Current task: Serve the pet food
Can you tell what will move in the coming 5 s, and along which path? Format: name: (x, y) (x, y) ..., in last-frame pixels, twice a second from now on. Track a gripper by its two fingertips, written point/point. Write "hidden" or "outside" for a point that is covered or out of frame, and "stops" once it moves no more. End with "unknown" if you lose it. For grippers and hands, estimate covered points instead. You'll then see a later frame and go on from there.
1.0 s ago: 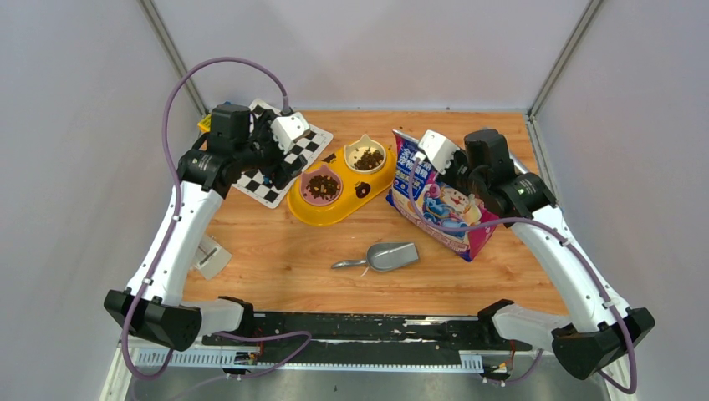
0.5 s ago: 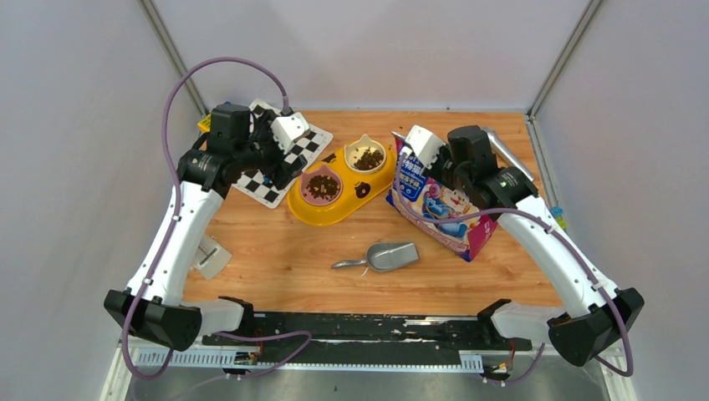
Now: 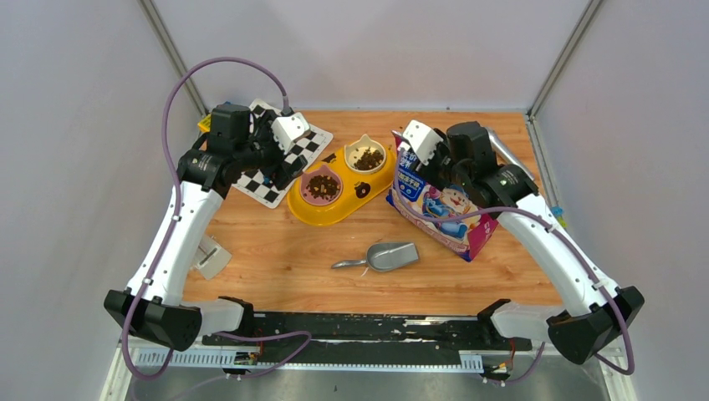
robot's left gripper: (282, 143)/(301, 172) (282, 143)/(301, 172) (282, 143)/(302, 172) (283, 143)/(302, 172) (283, 144)/(302, 172) (283, 144)/(302, 172) (283, 145)/(302, 174) (283, 146)/(302, 174) (281, 145)/(300, 173) (270, 139)/(292, 166) (227, 168)/(260, 186)
robot's right gripper: (428, 170)/(439, 153) (424, 154)/(424, 153) (412, 160)/(426, 141) (412, 147)/(413, 146) (416, 162)/(433, 139) (448, 170)/(451, 166) (446, 185)/(463, 165) (454, 183)/(471, 165) (471, 182)/(472, 181) (463, 183)/(497, 157) (527, 187)/(584, 182)

